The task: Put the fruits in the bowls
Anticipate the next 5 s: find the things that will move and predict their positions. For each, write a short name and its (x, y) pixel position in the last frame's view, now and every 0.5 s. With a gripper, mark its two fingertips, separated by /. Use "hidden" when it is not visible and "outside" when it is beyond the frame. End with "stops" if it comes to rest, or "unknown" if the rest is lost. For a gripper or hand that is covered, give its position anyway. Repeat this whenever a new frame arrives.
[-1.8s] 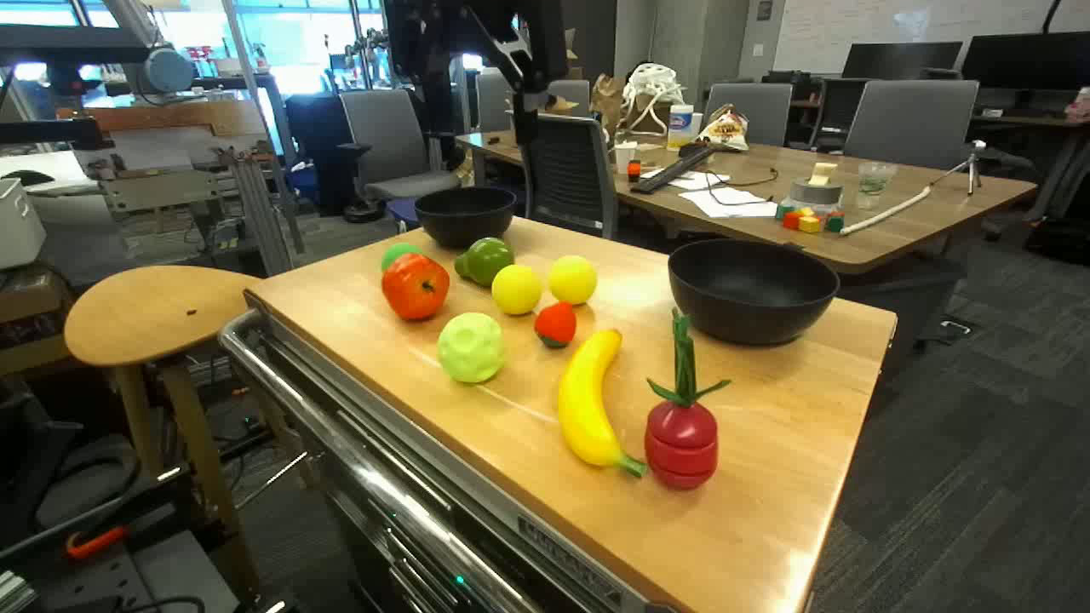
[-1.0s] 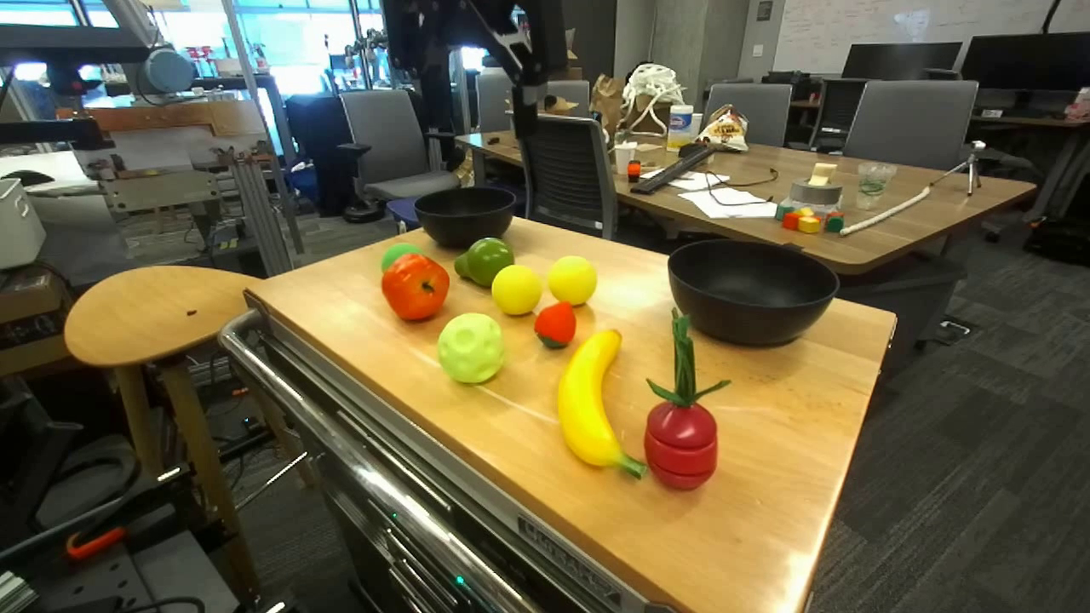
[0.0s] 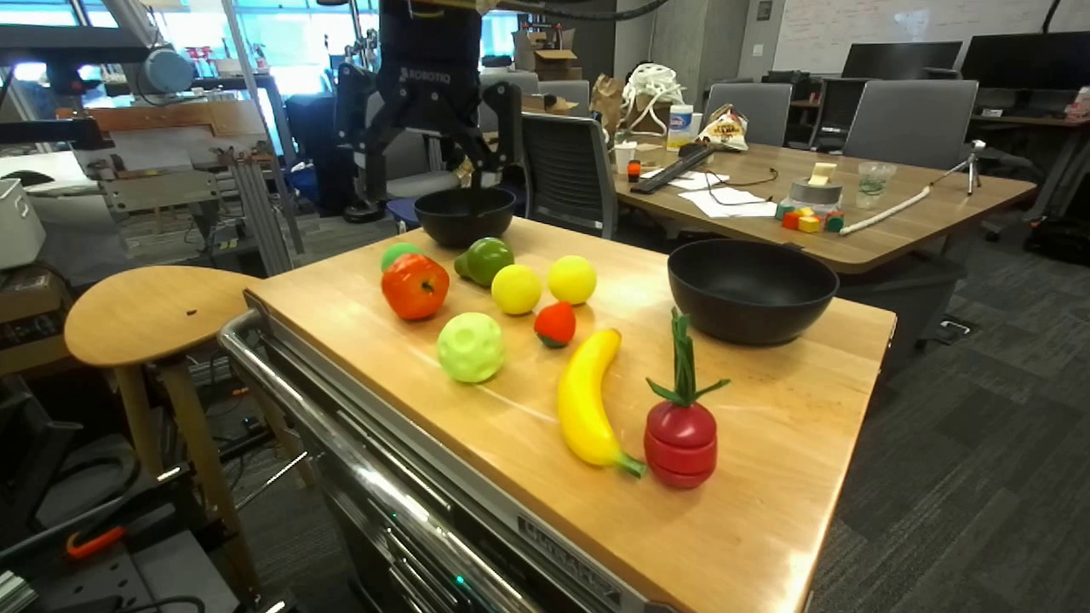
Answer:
green ball: (404, 266) (404, 266) (404, 266) (404, 266) (401, 267) (386, 271) (377, 276) (370, 281) (361, 284) (350, 288) (350, 284)
gripper: (475, 216)/(382, 201) (489, 142)/(414, 148) (491, 212)/(427, 215) (483, 211)/(421, 208) (424, 249)/(361, 241) (417, 269)/(358, 261) (414, 281)/(377, 278) (434, 275)/(371, 276) (406, 286)/(339, 283) (383, 293)/(326, 289) (372, 297)/(342, 295)

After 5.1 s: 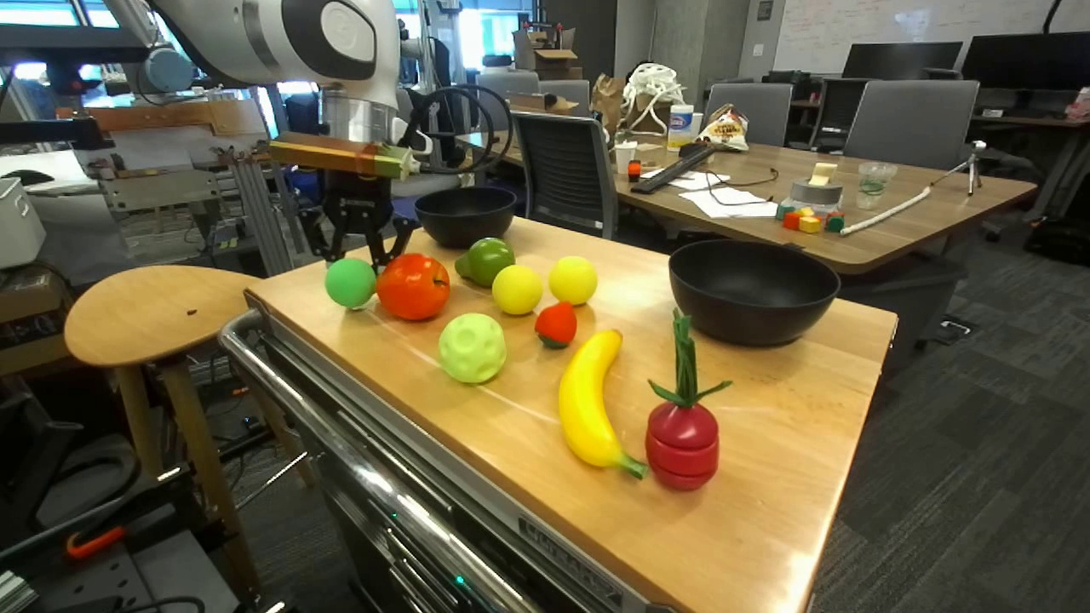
green ball: (351, 283) (385, 234) (436, 197) (468, 182) (467, 220) (469, 222) (477, 218) (482, 220) (484, 221) hidden hidden
gripper: (374, 292)/(345, 290) (403, 232)/(375, 232) (457, 149)/(432, 150) (481, 189)/(459, 190) (491, 157)/(440, 163) (524, 160)/(449, 173) (514, 187)/(439, 197) (513, 194)/(445, 206) (529, 224)/(465, 235) (524, 260)/(465, 270) (516, 273)/(472, 287)

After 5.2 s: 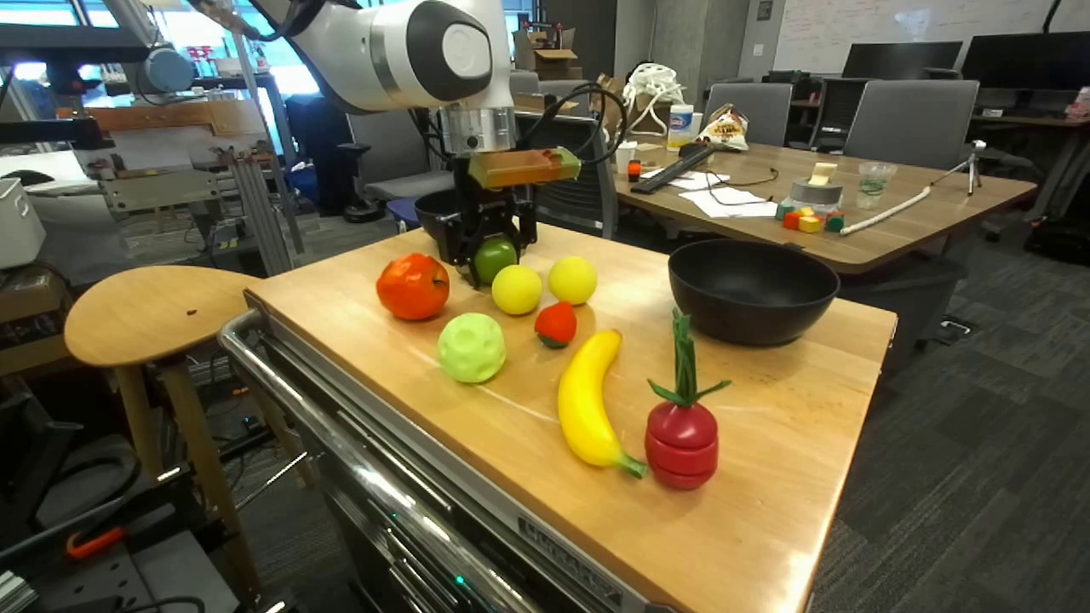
dark green avocado: (490, 262) (473, 189) (457, 133) (463, 176) (443, 210) (439, 218) (439, 218) (439, 218) hidden hidden hidden
gripper: (512, 278)/(477, 289) (497, 197)/(465, 213) (469, 135)/(440, 151) (493, 183)/(462, 197) (492, 172)/(445, 185) (496, 189)/(429, 183) (464, 257)/(387, 245) (452, 283)/(376, 275) (462, 302)/(389, 304) (452, 311)/(396, 316) (443, 296)/(379, 303)

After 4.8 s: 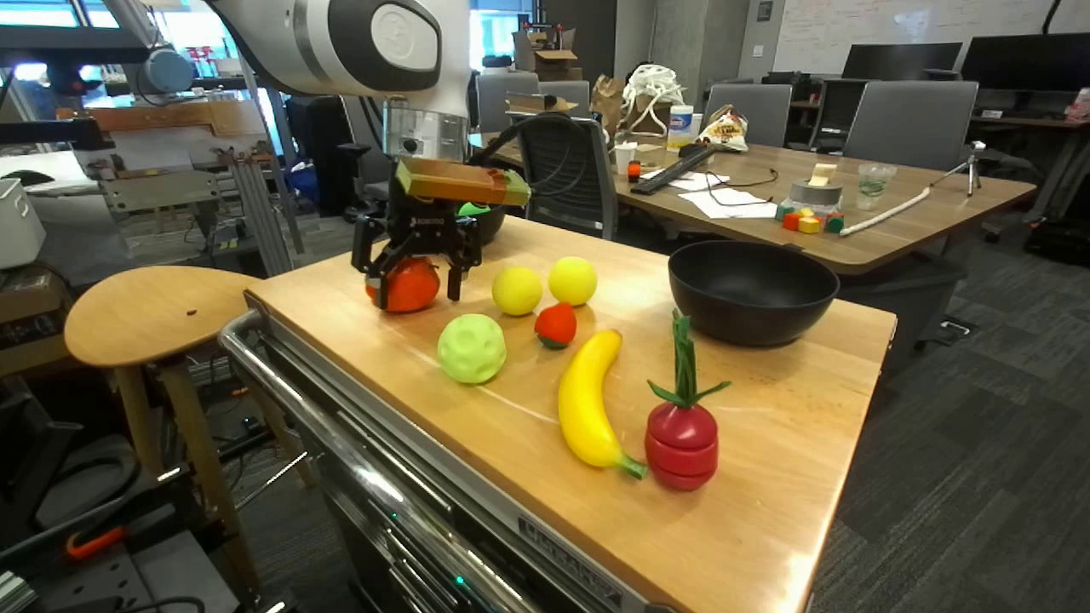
red bell pepper: (402, 283) (382, 275) (370, 267) (426, 176) (502, 90) (694, 67) (793, 165) (777, 226) (769, 253) (781, 288) (780, 289)
gripper: (451, 299)/(386, 307) (422, 288)/(358, 293) (399, 278)/(338, 280) (423, 237)/(363, 241) (537, 97)/(469, 101) (755, 73)/(669, 80) (846, 203)/(758, 188) (809, 258)/(738, 230) (777, 246)/(708, 217) (688, 157)/(617, 142) (584, 232)/(522, 214)

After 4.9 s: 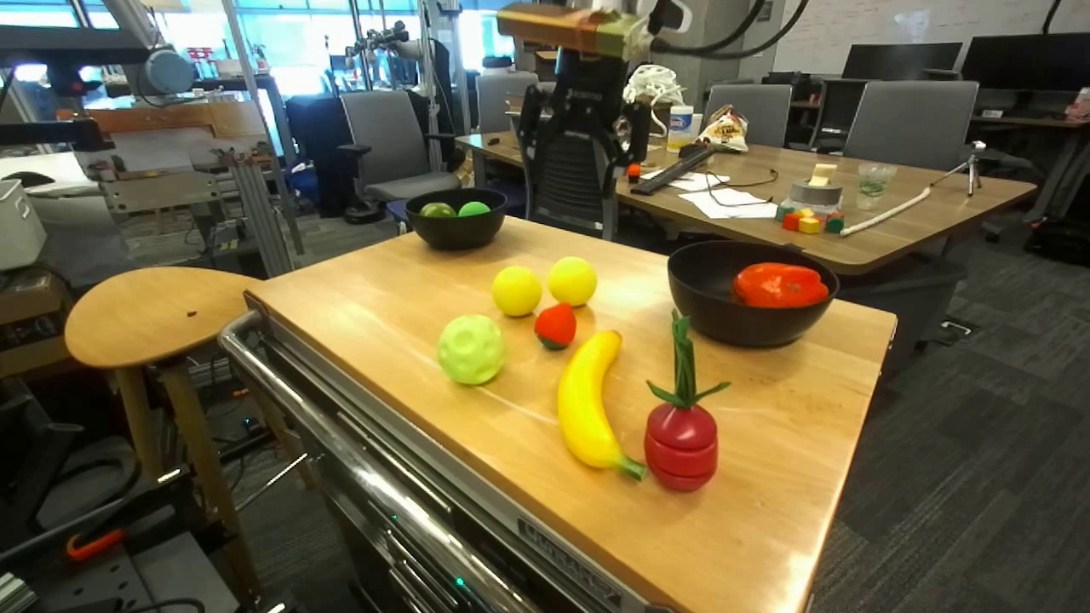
yellow ball: (516, 289) (509, 291) (502, 292) (501, 292) (502, 291) (499, 291) (492, 290) (499, 212) (569, 104) (711, 203) (716, 236)
yellow ball: (572, 279) (562, 280) (552, 281) stops
gripper: (604, 201)/(540, 186) (546, 284)/(485, 263) (518, 291)/(457, 272) (524, 272)/(458, 269) (525, 275)/(459, 275) (530, 278)/(466, 275) (515, 303)/(471, 295) (501, 266)/(468, 259) (593, 121)/(559, 114) (737, 229)/(699, 210) (743, 265)/(706, 240)

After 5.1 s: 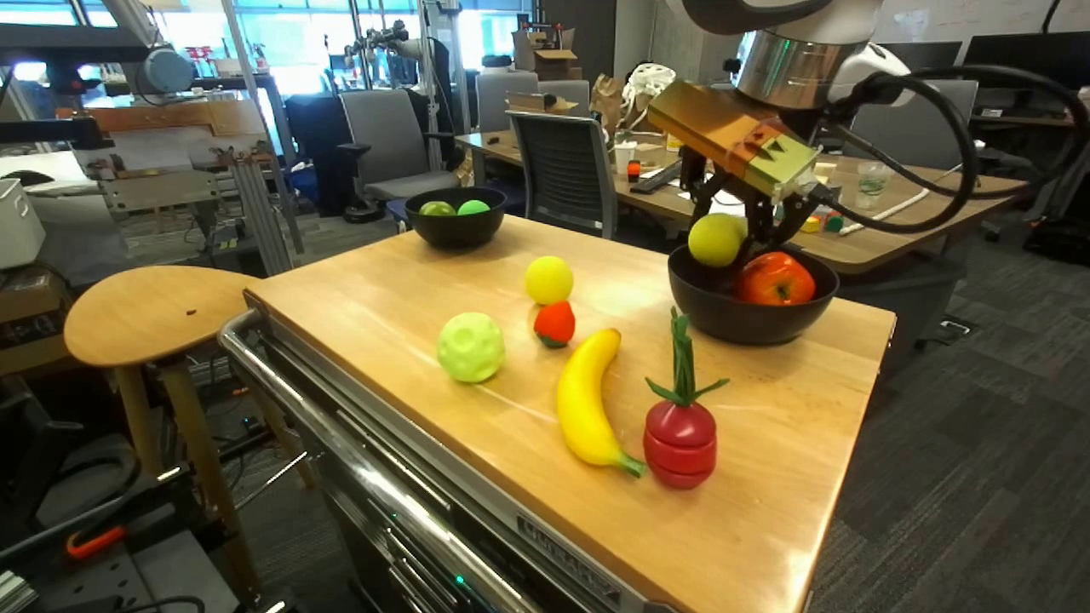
yellow ball: (717, 240) (712, 295) stops
yellow ball: (548, 281) (548, 281) (548, 281) (539, 280) (542, 261) (566, 217) (614, 178) (698, 198) (729, 251) (721, 265) (720, 266)
gripper: (741, 263)/(698, 235) (730, 201)/(655, 183) (627, 235)/(563, 217) (579, 283)/(522, 257) (547, 289)/(512, 271) (549, 274)/(518, 259) (636, 166)/(599, 156) (730, 223)/(688, 209) (767, 250)/(710, 229) (775, 182)/(691, 164) (729, 235)/(645, 207)

